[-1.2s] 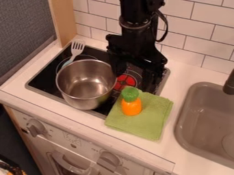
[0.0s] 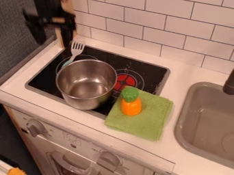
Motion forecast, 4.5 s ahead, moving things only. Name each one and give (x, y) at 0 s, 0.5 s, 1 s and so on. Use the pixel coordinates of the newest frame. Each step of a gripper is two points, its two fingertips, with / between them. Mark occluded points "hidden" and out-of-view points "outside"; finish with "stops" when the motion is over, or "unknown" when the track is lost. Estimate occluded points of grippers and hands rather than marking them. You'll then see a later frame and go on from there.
white spatula with blue handle: (73, 54) (73, 54) (74, 55) (72, 56) (67, 42) (75, 17) (121, 32) (145, 62) (146, 71) (154, 75)
black robot gripper: (41, 43)/(67, 47) (43, 57)/(68, 59) (46, 68)/(71, 67) (52, 70)/(69, 69) (54, 59)/(64, 59) (62, 37)/(73, 39) (110, 51)/(121, 54) (133, 79)/(145, 82) (134, 87)/(147, 91) (134, 86)/(155, 93)

